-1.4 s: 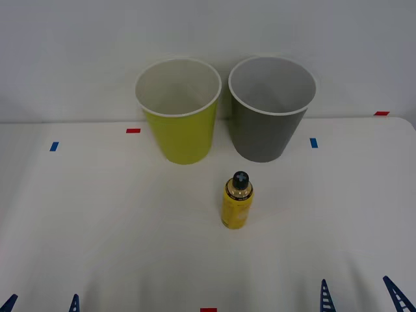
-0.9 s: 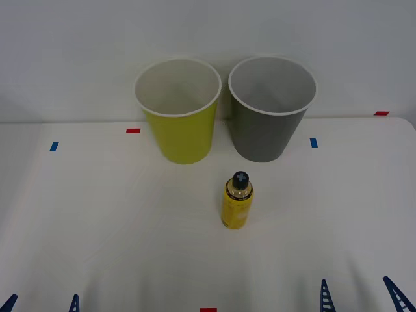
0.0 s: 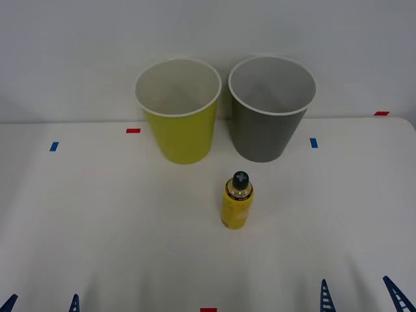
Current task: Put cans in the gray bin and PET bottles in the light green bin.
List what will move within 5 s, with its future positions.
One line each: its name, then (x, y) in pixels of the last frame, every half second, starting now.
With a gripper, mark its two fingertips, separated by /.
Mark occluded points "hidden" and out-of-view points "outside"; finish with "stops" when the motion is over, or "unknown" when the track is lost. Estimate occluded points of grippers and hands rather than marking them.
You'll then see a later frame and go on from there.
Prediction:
robot's left gripper: (74, 298)/(18, 297) (74, 298)/(18, 297) (74, 298)/(18, 297) (77, 299)/(22, 298) (113, 279)/(68, 260) (161, 256)/(124, 227) (190, 237)/(157, 207) (215, 226)/(181, 198) (237, 216)/(202, 189) (256, 218)/(219, 190) (265, 210)/(230, 181)

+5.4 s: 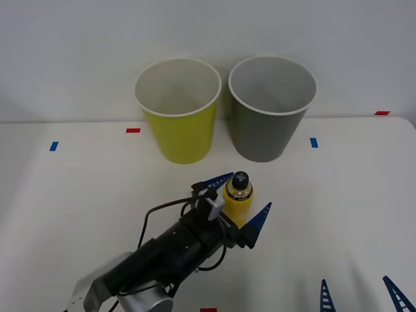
yellow PET bottle with black cap: (237, 201) (237, 201) (227, 191) (215, 179) (178, 129) (141, 80) (141, 54) (160, 39) (179, 25) (182, 87) (184, 109)
robot's left gripper: (268, 204)/(233, 176) (260, 193)/(242, 179) (251, 189)/(243, 182) (233, 170)/(225, 163) (187, 133)/(178, 127) (156, 75)/(146, 69) (171, 15)/(161, 11) (189, 5)/(179, 1) (201, 8)/outside (192, 32)/(150, 13) (165, 89)/(123, 70)

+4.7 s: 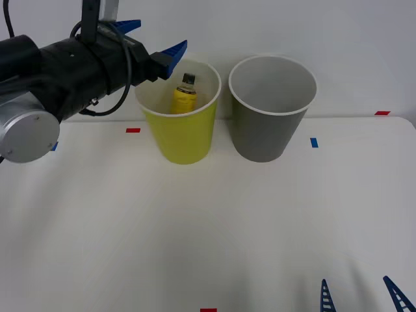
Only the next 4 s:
robot's left gripper: (182, 48)/(140, 29) (157, 106)/(114, 86) (134, 156)/(90, 143) (127, 177)/(84, 169) (113, 195)/(70, 190) (95, 235)/(50, 232) (85, 280)/(38, 276) (85, 297)/(35, 292) (85, 297)/(35, 292)

